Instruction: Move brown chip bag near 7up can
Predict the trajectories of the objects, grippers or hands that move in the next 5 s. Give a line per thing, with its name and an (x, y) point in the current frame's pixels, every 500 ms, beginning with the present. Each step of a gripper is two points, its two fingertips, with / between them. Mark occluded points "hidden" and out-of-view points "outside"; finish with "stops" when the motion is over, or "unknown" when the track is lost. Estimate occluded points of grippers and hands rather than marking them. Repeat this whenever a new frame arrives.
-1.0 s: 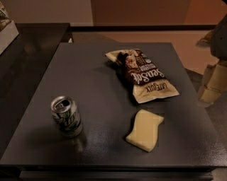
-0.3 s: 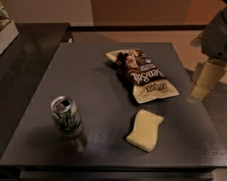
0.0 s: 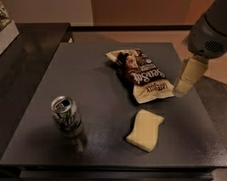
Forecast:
brown chip bag: (143, 75) (143, 75) (143, 75) (143, 75) (143, 75) (143, 75) (143, 75) (142, 73) (139, 70) (135, 68) (129, 65)
robot gripper: (178, 95)/(178, 79) (160, 87)/(162, 72) (145, 82)/(149, 67) (137, 84)/(143, 67) (132, 86)/(139, 67) (129, 89)/(137, 69) (127, 91)/(137, 71) (130, 88)/(137, 73) (137, 82)/(139, 77) (138, 77)/(140, 73) (135, 72)/(137, 69)

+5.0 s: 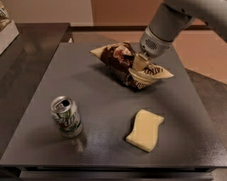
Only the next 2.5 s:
brown chip bag: (129, 65) (111, 67) (94, 75) (81, 82) (77, 84) (78, 94)
silver 7up can: (66, 117) (66, 117) (66, 117) (66, 117) (66, 117) (34, 144)
robot gripper: (135, 72)/(137, 69) (121, 74)/(122, 70) (105, 81)/(107, 77) (92, 89)/(94, 84) (88, 90)/(90, 86) (82, 102)/(88, 85)

